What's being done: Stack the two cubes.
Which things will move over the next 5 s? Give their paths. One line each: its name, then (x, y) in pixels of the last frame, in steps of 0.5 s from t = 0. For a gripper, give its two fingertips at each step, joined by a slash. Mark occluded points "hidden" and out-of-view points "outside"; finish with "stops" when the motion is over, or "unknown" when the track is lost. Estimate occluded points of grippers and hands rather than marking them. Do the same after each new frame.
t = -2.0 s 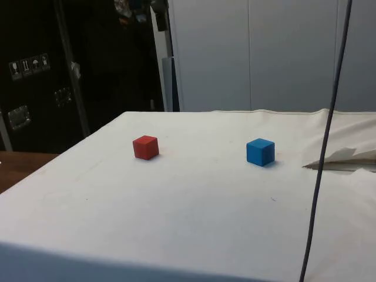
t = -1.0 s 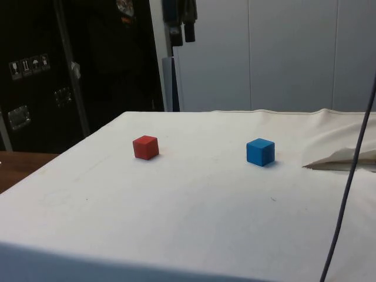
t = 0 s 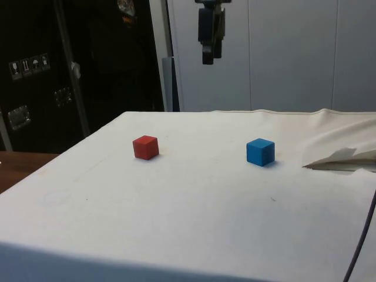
robot gripper: (207, 63)/(217, 57) (220, 68)/(227, 62) (232, 73)/(238, 66) (241, 82)/(246, 74) (245, 93)/(250, 84) (250, 106)/(255, 96) (255, 118)/(262, 107) (255, 125)/(265, 114) (254, 133)/(269, 120) (252, 140)/(269, 127) (248, 146)/(268, 133)

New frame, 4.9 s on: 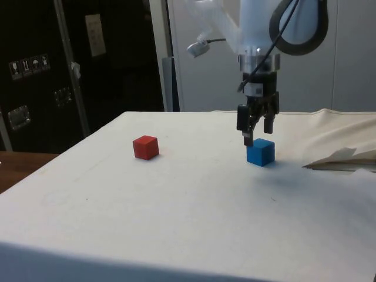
blue cube: (260, 152) (260, 152) (260, 152) (260, 153) (258, 152) (248, 137) (237, 121) (225, 112) (213, 103) (200, 96) (184, 92)
robot gripper: (248, 145)/(268, 132) (248, 150)/(269, 138) (247, 153)/(270, 141) (252, 156)/(267, 146) (251, 156)/(265, 146) (241, 141)/(254, 132) (230, 125)/(244, 116) (219, 115)/(232, 108) (207, 106)/(220, 99) (193, 99)/(206, 92) (178, 94)/(190, 88)

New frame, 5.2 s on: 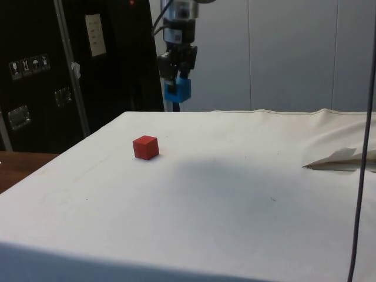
blue cube: (177, 90) (164, 90) (149, 90) (140, 95) (138, 102) (137, 110) (139, 116) (140, 118) (141, 123) (142, 129) (142, 132)
robot gripper: (172, 93)/(184, 86) (158, 93)/(170, 86) (145, 93)/(155, 86) (135, 98)/(145, 90) (134, 105)/(143, 97) (133, 113)/(141, 105) (135, 120)/(143, 111) (137, 121)/(144, 112) (137, 126)/(145, 117) (137, 132)/(146, 123) (136, 135)/(146, 125)

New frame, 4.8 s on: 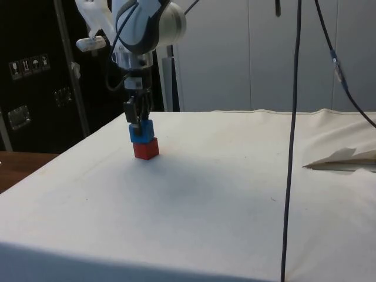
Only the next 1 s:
robot gripper: (137, 135)/(146, 126) (135, 134)/(147, 123) (132, 127)/(145, 116)

